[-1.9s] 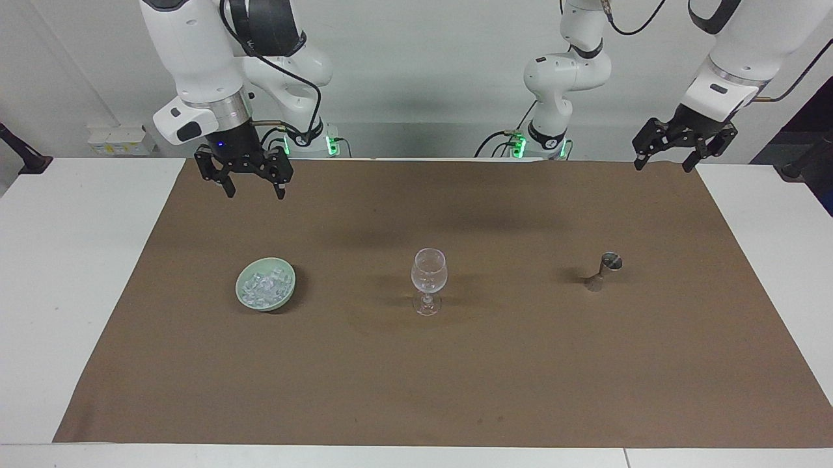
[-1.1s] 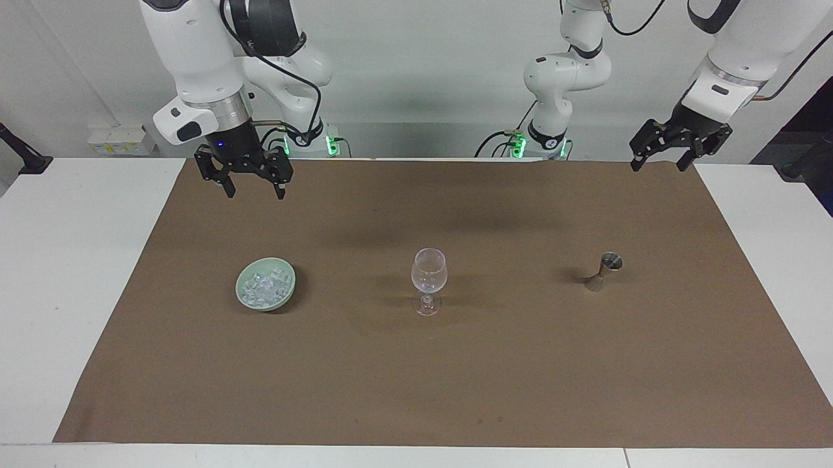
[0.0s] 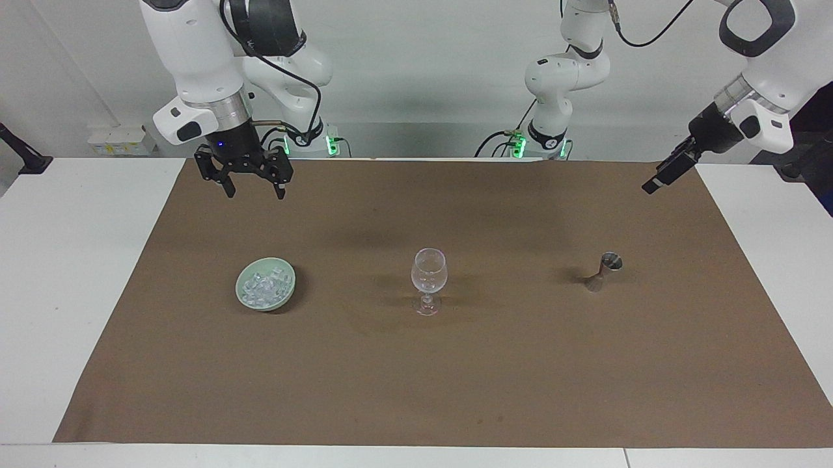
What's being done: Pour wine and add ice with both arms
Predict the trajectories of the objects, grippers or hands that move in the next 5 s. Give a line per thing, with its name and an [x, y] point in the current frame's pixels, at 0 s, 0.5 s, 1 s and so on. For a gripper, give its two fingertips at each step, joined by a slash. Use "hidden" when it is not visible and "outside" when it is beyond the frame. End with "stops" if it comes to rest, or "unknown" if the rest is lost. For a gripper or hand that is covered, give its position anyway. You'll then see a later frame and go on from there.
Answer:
robot's left gripper: [648, 190]/[660, 172] [676, 225]/[665, 197] [691, 257]/[671, 225] [671, 283]/[651, 250] [641, 289]/[623, 257] [621, 294]/[604, 264] [618, 297]/[600, 267] [612, 294]/[598, 270] [608, 292]/[596, 271] stops

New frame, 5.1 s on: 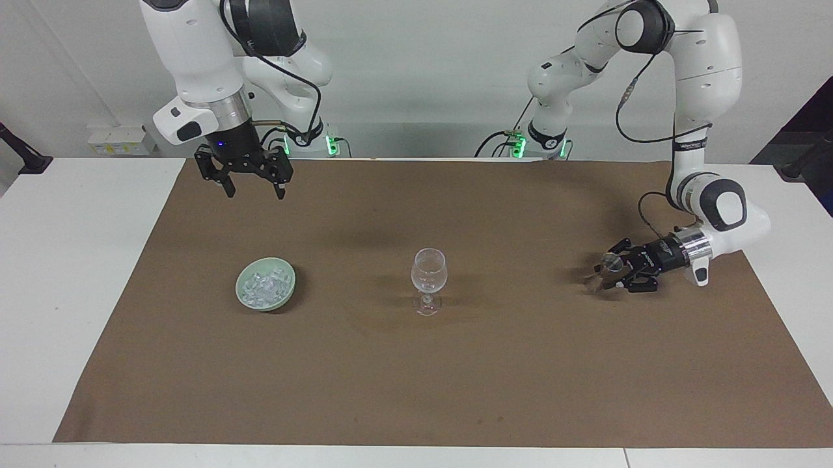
metal jigger: [603, 272] [604, 273] [605, 276] [607, 274] [612, 267] [592, 263] [553, 269] [490, 259] [459, 245] [466, 247] [465, 249]
robot's left gripper: [606, 288]/[597, 272] [608, 287]/[599, 272] [605, 283]/[600, 276] [604, 282]/[600, 275] [613, 274]/[608, 266] [590, 273]/[585, 263] [557, 282]/[552, 272] [486, 270]/[481, 261] [455, 258]/[452, 249] [465, 260]/[462, 251] [465, 259]/[462, 251]

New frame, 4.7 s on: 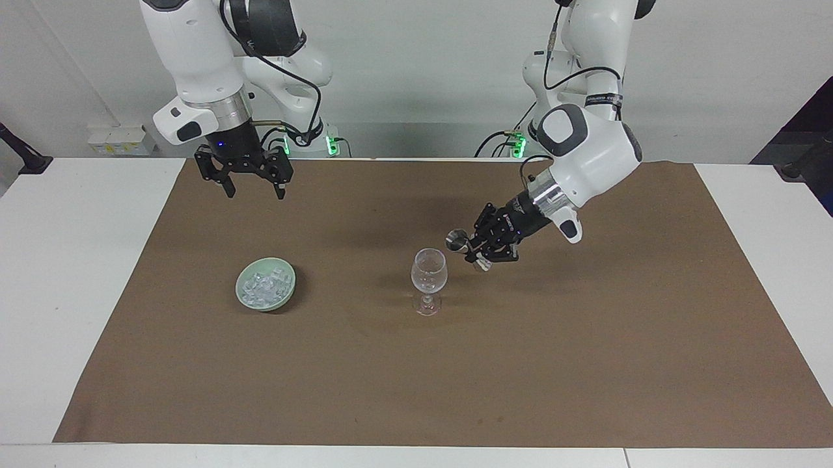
metal jigger: [469, 250] [462, 248] [463, 255] [461, 257] [458, 259] stops
robot's left gripper: [468, 260]/[465, 252] [461, 258]/[459, 249] [463, 264]/[461, 256] [459, 267]/[458, 259] [456, 267]/[456, 260] [454, 267]/[454, 261] [456, 269]/[457, 263] stops

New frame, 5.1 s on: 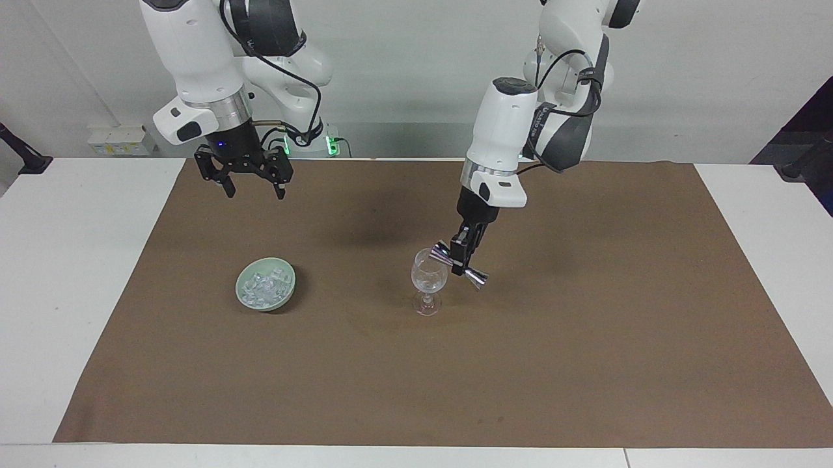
metal jigger: [458, 265] [457, 264] [450, 264] [453, 266] [454, 266] [448, 261] [471, 269] [526, 285] [582, 305] [601, 307] [604, 290]
robot's left gripper: [457, 274]/[461, 269] [456, 272]/[461, 267] [450, 272]/[455, 268] [453, 274]/[458, 269] [454, 273]/[458, 269] [448, 270]/[452, 265] [462, 275]/[461, 268] [530, 296]/[524, 288] [595, 318]/[586, 309] [604, 322]/[596, 314] [605, 294]/[598, 287]

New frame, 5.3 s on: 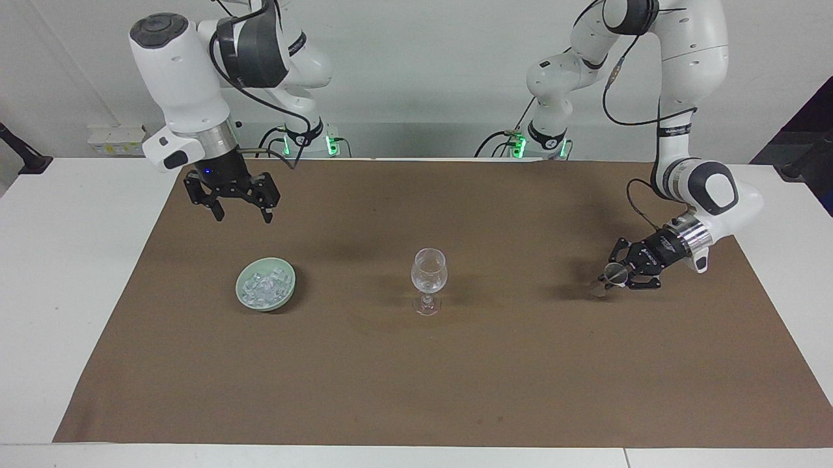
clear ice cube: [265, 282] [265, 282] [265, 282] [265, 282] [265, 282] [265, 282] [265, 282] [261, 276] [265, 247] [311, 231] [370, 225]
robot's left gripper: [607, 289]/[601, 281] [611, 289]/[606, 281] [607, 288]/[601, 281] [603, 287]/[597, 279] [605, 289]/[595, 277] [619, 295]/[596, 266] [658, 290]/[635, 263] [696, 292]/[678, 265] [694, 290]/[700, 269] [671, 276]/[699, 267] [647, 237]/[685, 236]
robot's right gripper: [223, 218]/[268, 220] [239, 272]/[279, 274] [243, 283]/[281, 285] [249, 283]/[284, 284] [252, 283]/[284, 284] [252, 282]/[282, 283] [259, 284]/[276, 284] [257, 281]/[271, 281] [254, 249]/[269, 249] [309, 229]/[325, 228] [366, 225]/[383, 224]

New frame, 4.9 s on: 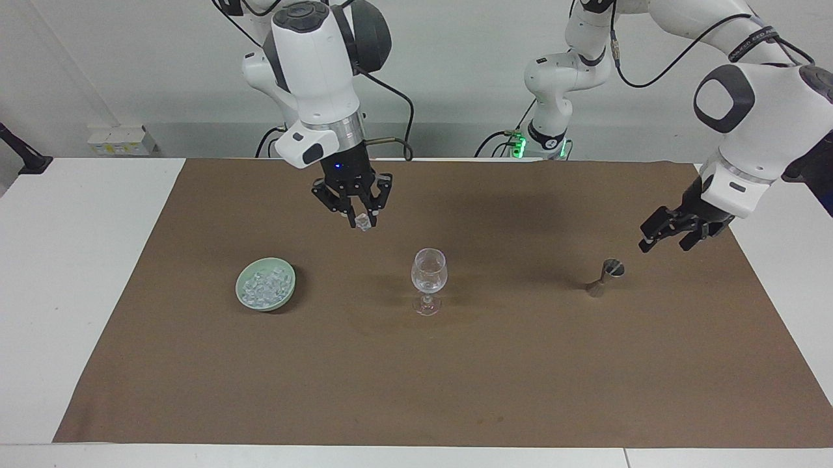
clear ice cube: [362, 222] [414, 237] [433, 248] [428, 254] [426, 257] [426, 264] [428, 279] stops
robot's left gripper: [645, 247]/[683, 245] [644, 180]/[686, 181] [642, 173]/[684, 173] [645, 166]/[688, 166] [657, 158]/[700, 157] stops
robot's right gripper: [357, 224]/[374, 223] [406, 239]/[422, 237] [426, 252]/[442, 250] [419, 257]/[435, 255] [419, 259]/[434, 258] [416, 260]/[433, 259] [413, 260]/[436, 258] [403, 254]/[435, 252] [333, 264]/[380, 261] [270, 255]/[317, 254] [225, 237]/[274, 239]

